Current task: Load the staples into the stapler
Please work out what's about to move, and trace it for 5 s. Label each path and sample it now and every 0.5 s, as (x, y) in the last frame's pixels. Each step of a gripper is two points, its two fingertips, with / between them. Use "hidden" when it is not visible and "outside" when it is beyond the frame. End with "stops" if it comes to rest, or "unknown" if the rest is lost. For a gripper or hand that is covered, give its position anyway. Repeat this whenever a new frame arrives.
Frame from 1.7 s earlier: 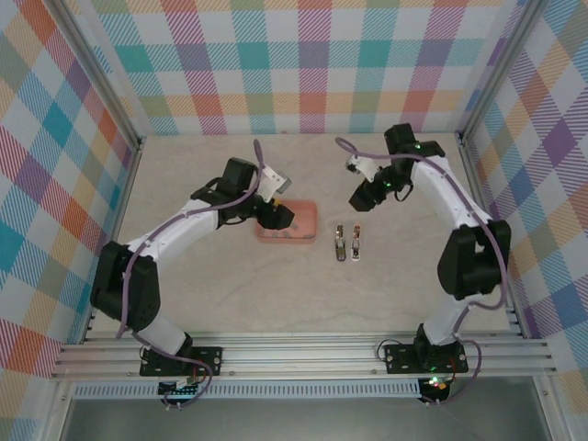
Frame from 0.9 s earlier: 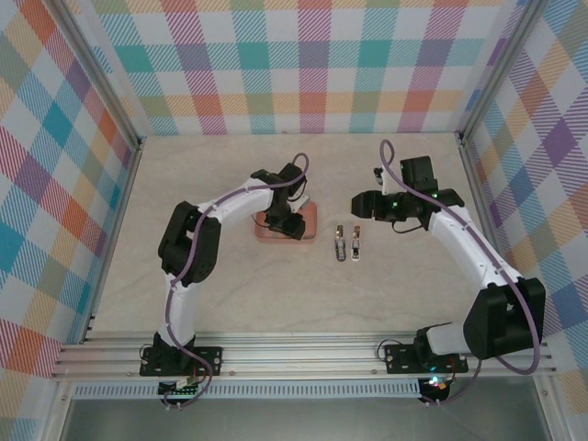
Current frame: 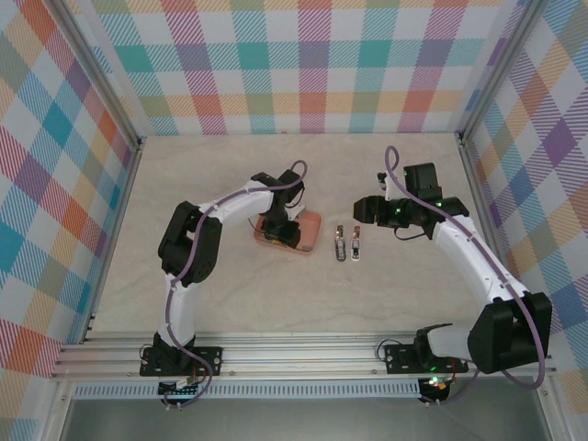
pink plastic tray: (288, 230) (285, 238) (283, 243) stops
robot's left gripper: (282, 244)/(291, 248) (277, 251)/(287, 254) (271, 254)/(282, 258) (262, 230)/(276, 233) (225, 226)/(240, 222) (213, 244)/(228, 236) (209, 250)/(224, 242) stops
robot's right gripper: (353, 212)/(367, 214) (353, 212)/(366, 214) (339, 221)/(353, 221) (318, 226)/(332, 225) (291, 230)/(307, 227) (278, 231)/(294, 228) (282, 237)/(295, 233) (282, 241)/(293, 238) (282, 242)/(291, 240) (283, 246)/(291, 244) (284, 249)/(291, 248)

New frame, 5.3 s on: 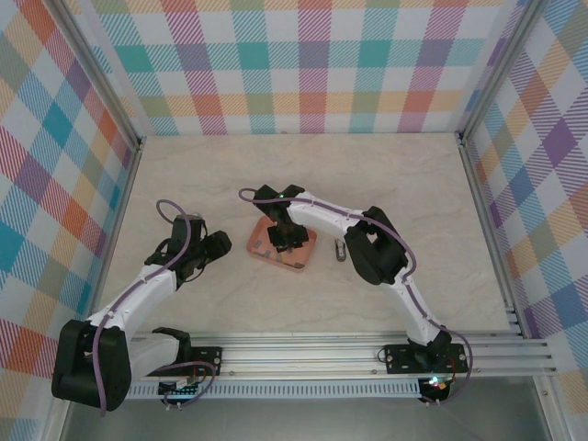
robot's left gripper: (209, 249)/(224, 241) (209, 249)/(224, 241) (209, 249)/(224, 241) (209, 248)/(224, 240) (213, 242)/(228, 236) (220, 238)/(237, 233) (238, 236)/(255, 236) (243, 233)/(261, 235) stops
robot's right gripper: (285, 249)/(291, 248) (284, 249)/(291, 247) (285, 248)/(291, 247) (286, 245)/(290, 245) (288, 232)/(293, 231) (304, 228)/(309, 227) (329, 232)/(334, 232) (340, 245)/(345, 244) (337, 245)/(341, 244) stops

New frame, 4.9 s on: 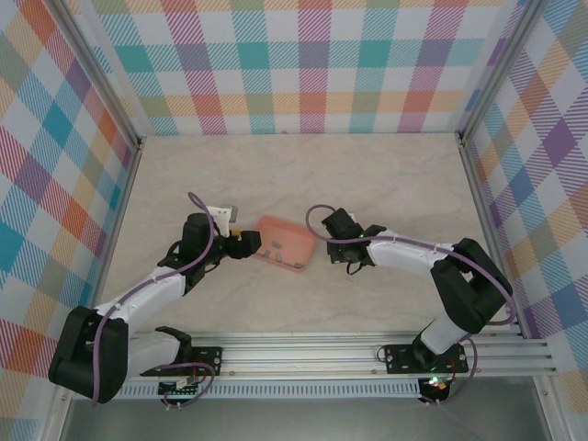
robot's right gripper: (338, 249)/(343, 248) (338, 248)/(342, 248) (340, 246)/(344, 246) (339, 246)/(343, 246) (339, 247)/(343, 247) (339, 247)/(343, 247) (339, 247)/(343, 247) (338, 248)/(343, 247) (338, 248)/(344, 247) (339, 244)/(346, 243) (341, 237)/(349, 237)

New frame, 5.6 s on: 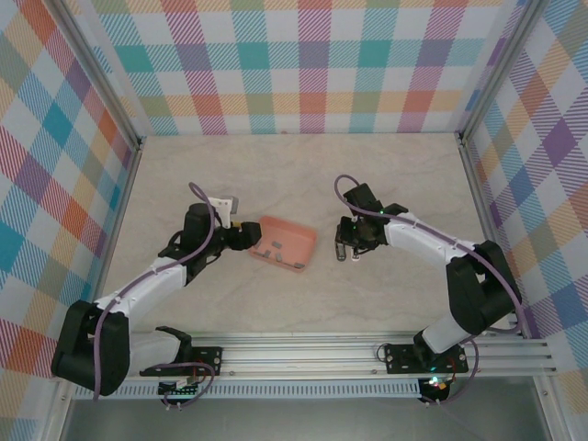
robot's left gripper: (241, 226)/(260, 227) (242, 224)/(261, 225) (244, 225)/(262, 225) (239, 228)/(258, 226) (213, 244)/(234, 235) (202, 257)/(222, 242) (201, 257)/(220, 242) stops
robot's right gripper: (341, 237)/(348, 239) (344, 242)/(350, 244) (343, 246)/(348, 247) (332, 235)/(338, 236) (292, 228)/(299, 224) (278, 234)/(284, 229) (272, 243)/(278, 237) (270, 245)/(277, 239) (271, 247)/(278, 241) (274, 245)/(279, 241) (275, 241)/(278, 239)

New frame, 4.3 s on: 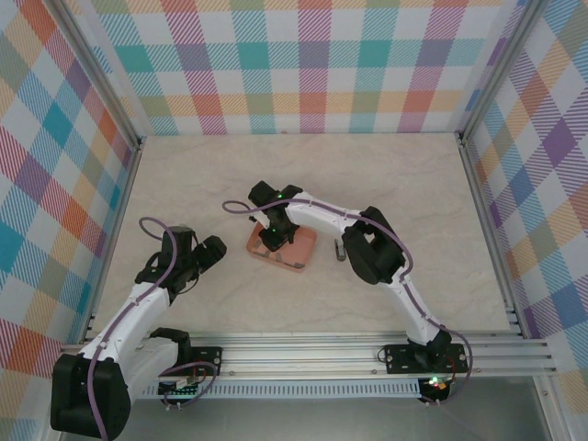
robot's left gripper: (199, 262)/(219, 247) (199, 262)/(218, 246) (203, 251)/(223, 239) (221, 238)/(241, 233) stops
robot's right gripper: (273, 246)/(278, 241) (275, 243)/(278, 241) (280, 231)/(283, 229) (320, 258)/(325, 257) (338, 280)/(342, 280) (336, 286)/(343, 285) (338, 279)/(346, 279) (336, 284)/(345, 285) stops

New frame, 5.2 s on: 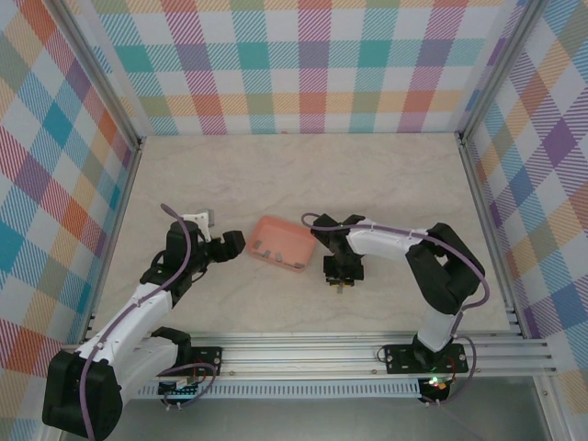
robot's left gripper: (220, 239)/(241, 236) (229, 238)/(250, 237) (243, 237)/(265, 238) (250, 235)/(273, 237) stops
robot's right gripper: (338, 284)/(342, 284) (344, 260)/(348, 260) (351, 246)/(355, 245) stops

